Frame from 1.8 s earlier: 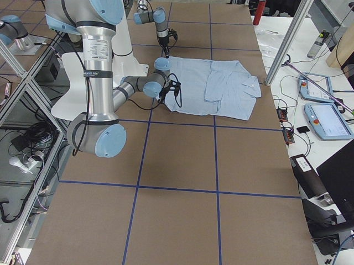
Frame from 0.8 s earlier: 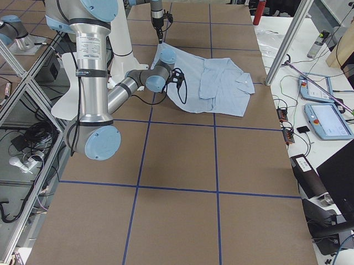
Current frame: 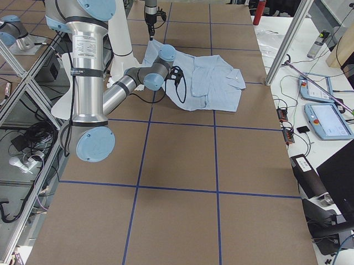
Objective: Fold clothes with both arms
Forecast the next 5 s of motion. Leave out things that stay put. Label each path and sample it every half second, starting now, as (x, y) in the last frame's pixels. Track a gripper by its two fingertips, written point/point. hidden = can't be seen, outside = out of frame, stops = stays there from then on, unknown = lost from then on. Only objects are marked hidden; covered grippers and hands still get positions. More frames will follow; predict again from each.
light blue shirt: (196, 79) (198, 79) (201, 80) (204, 80) (207, 81) (210, 82) (214, 82) stops
robot's left gripper: (152, 41)/(152, 41) (163, 39)/(163, 39) (170, 38)/(170, 38) (175, 40)/(175, 40) (192, 41)/(192, 41) (205, 42)/(205, 42) (212, 47)/(212, 47) (217, 45)/(217, 45) (218, 46)/(218, 46) stops
robot's right gripper: (159, 86)/(159, 86) (166, 85)/(166, 85) (178, 89)/(178, 89) (185, 89)/(185, 89) (197, 87)/(197, 87) (212, 91)/(212, 91) (221, 92)/(221, 92) (224, 97)/(224, 97) (227, 96)/(227, 96) (228, 95)/(228, 95) (229, 93)/(227, 99)

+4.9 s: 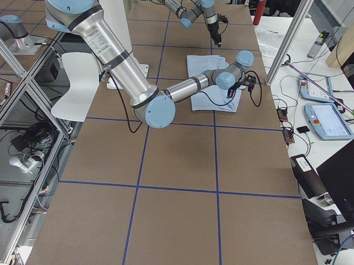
light blue shirt: (215, 83) (215, 83) (215, 83) (215, 83) (215, 83) (214, 84) (207, 87) (199, 91) (181, 97) (168, 99) (165, 99)
robot's left gripper: (217, 45)/(219, 47) (215, 43)/(220, 47) (215, 42)/(220, 45) (215, 42)/(220, 45) (215, 42)/(220, 45) (214, 42)/(219, 45) (214, 42)/(220, 45) (214, 41)/(219, 44) (213, 41)/(219, 44) (213, 42)/(218, 44) (205, 47)/(210, 49)
robot's right gripper: (229, 94)/(228, 97) (226, 91)/(223, 102) (205, 97)/(203, 109) (195, 103)/(194, 113) (194, 106)/(193, 111) (193, 106)/(193, 106) (188, 105)/(188, 105) (166, 105)/(166, 105) (134, 100)/(134, 100) (118, 92)/(119, 96) (142, 71)/(143, 84)

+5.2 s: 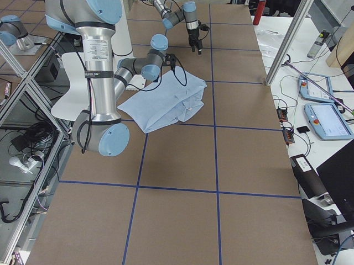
light blue shirt: (165, 99) (165, 99) (165, 99) (165, 99) (165, 99) (173, 95) (182, 90) (192, 86) (203, 83) (206, 82) (207, 82)
robot's left gripper: (197, 51)/(202, 54) (177, 62)/(183, 65) (174, 65)/(179, 69) (174, 68)/(178, 70) (176, 69)/(176, 69) (183, 65)/(184, 65) (203, 61)/(203, 61) (223, 62)/(223, 62) (237, 62)/(237, 62) (240, 63)/(240, 63) (241, 61)/(241, 61)
robot's right gripper: (152, 68)/(152, 81) (167, 68)/(167, 81) (168, 68)/(168, 81) (168, 68)/(168, 81) (168, 68)/(168, 81) (169, 68)/(168, 81) (170, 68)/(169, 82) (172, 69)/(171, 83) (174, 70)/(174, 83) stops

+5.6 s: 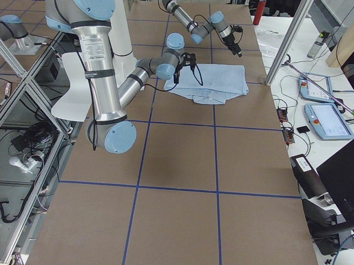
robot's left gripper: (236, 55)/(241, 57) (219, 43)/(224, 45) (210, 37)/(214, 40) (208, 39)/(213, 41) (208, 40)/(212, 42) (208, 41)/(212, 43) (207, 41)/(211, 43) (207, 41)/(211, 43) (204, 43)/(207, 45) (185, 56)/(189, 58) (176, 62)/(181, 65)
robot's right gripper: (177, 69)/(177, 82) (179, 69)/(180, 80) (178, 76)/(181, 85) (177, 80)/(181, 87) (177, 83)/(181, 90) (179, 87)/(183, 94) (183, 91)/(187, 97) (188, 91)/(192, 98) (192, 82)/(196, 90) (188, 76)/(191, 85) (186, 74)/(189, 83)

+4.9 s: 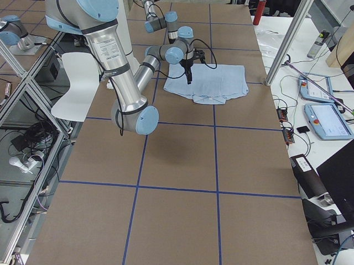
robot's left gripper: (177, 61)/(181, 64) (176, 61)/(180, 65) (175, 61)/(180, 65) (175, 61)/(179, 66) (173, 63)/(176, 67) stops

